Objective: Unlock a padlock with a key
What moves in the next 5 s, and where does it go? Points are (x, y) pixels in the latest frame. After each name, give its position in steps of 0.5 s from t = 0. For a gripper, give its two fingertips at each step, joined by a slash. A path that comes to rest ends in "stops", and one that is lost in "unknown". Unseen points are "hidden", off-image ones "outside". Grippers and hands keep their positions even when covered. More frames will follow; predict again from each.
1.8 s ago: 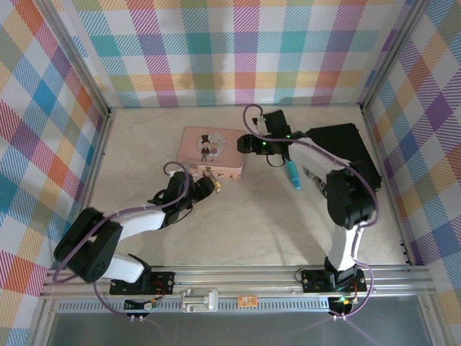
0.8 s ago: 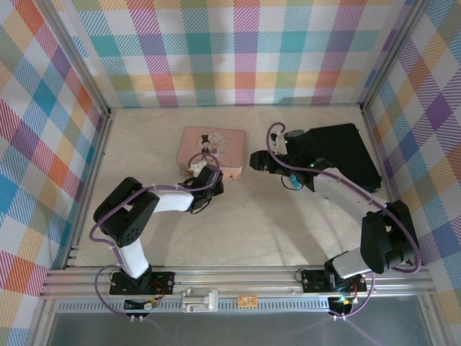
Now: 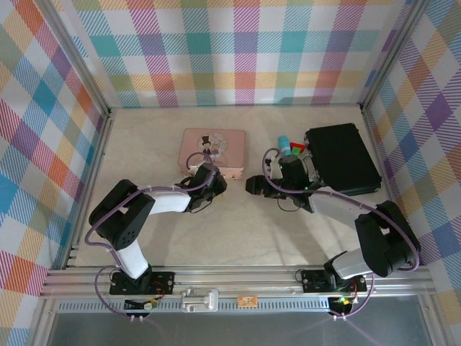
robot's left gripper: (216, 181)/(222, 178) (223, 182)/(227, 178) (224, 182)/(227, 178) (224, 182)/(227, 177) (225, 181)/(227, 177) (226, 175)/(227, 174) (224, 180)/(225, 178) (208, 184)/(218, 176) (163, 175)/(175, 162) (155, 182)/(166, 168) (156, 184)/(168, 169)
robot's right gripper: (246, 183)/(257, 184) (234, 188)/(238, 188) (228, 188)/(232, 188) (228, 189)/(229, 189) (228, 188)/(228, 188) (228, 182)/(228, 184) (237, 172)/(242, 178) (242, 176)/(253, 177) (212, 191)/(224, 186) (213, 188)/(223, 182) (219, 185)/(227, 179)

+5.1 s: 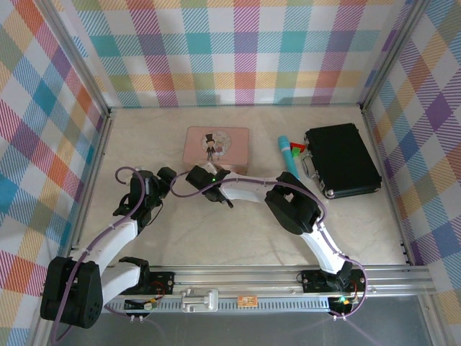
pink tin box: (216, 151) (217, 149) (218, 149) (214, 154) (214, 154) (212, 152) (208, 153) (199, 154) (193, 154) (190, 154) (187, 154)
small silver key: hidden hidden (225, 187) (217, 192) (217, 192) (217, 190) hidden hidden hidden hidden hidden
robot's left gripper: (156, 184)/(168, 169) (155, 177)/(167, 163) (177, 170)/(187, 161) (201, 174)/(208, 169) (209, 170)/(209, 170) (207, 169)/(207, 169) (200, 169)/(200, 169) (191, 170)/(191, 170) (183, 171)/(183, 171) (183, 171)/(183, 171) (178, 172)/(178, 172)
robot's right gripper: (220, 185)/(227, 178) (223, 180)/(225, 179) (222, 178)/(223, 177) (216, 184)/(216, 183) (216, 183)/(216, 183) (216, 177)/(226, 172) (228, 163)/(240, 162) (231, 164)/(245, 164) (230, 158)/(248, 159) (214, 147)/(231, 152) (216, 150)/(232, 156)

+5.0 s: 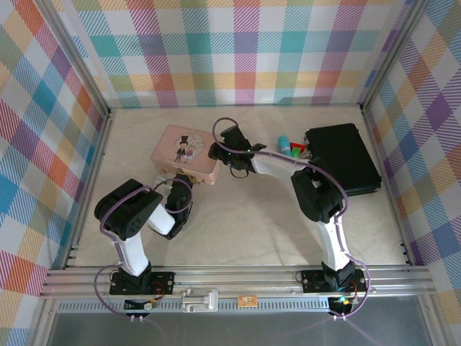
pink tin box: (187, 154) (190, 153) (193, 153) (196, 152) (199, 149) (201, 147) (203, 145) stops
small silver key: hidden hidden hidden hidden hidden (208, 183) hidden hidden hidden hidden (214, 174)
robot's left gripper: (178, 172)/(178, 172) (183, 169)/(183, 168) (183, 171)/(183, 170) (177, 176)/(181, 169) (182, 174)/(187, 166) (178, 162)/(189, 154) (186, 152)/(197, 145) (197, 161)/(213, 162) (201, 169)/(215, 174) (205, 172)/(213, 175) (206, 172)/(209, 172)
robot's right gripper: (216, 150)/(232, 156) (222, 149)/(236, 155) (222, 149)/(236, 153) (224, 153)/(242, 152) (219, 155)/(238, 151) (223, 150)/(242, 150) (232, 142)/(249, 144) (230, 143)/(247, 145) stops

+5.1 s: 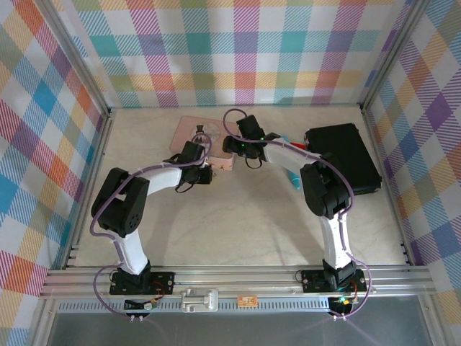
brass padlock: hidden (203, 168) (193, 165) (203, 176) (213, 188) (221, 196) (222, 194) stops
small silver key: (214, 174) (210, 173) (200, 169) (210, 181) (220, 193) (229, 201) (230, 195) (232, 190) stops
robot's left gripper: (204, 171)/(207, 172) (200, 168)/(201, 168) (192, 164)/(192, 164) (186, 162)/(186, 162) (199, 182)/(199, 182) (223, 197)/(223, 197) (223, 193)/(232, 191) (187, 178)/(210, 175) (127, 171)/(152, 163) (127, 180)/(151, 174) (136, 174)/(159, 170)
robot's right gripper: (229, 144)/(245, 147) (229, 144)/(245, 147) (229, 144)/(245, 147) (231, 144)/(248, 147) (240, 144)/(263, 146) (261, 169)/(286, 167) (289, 170)/(315, 169) (308, 168)/(333, 169) (310, 163)/(335, 165) stops

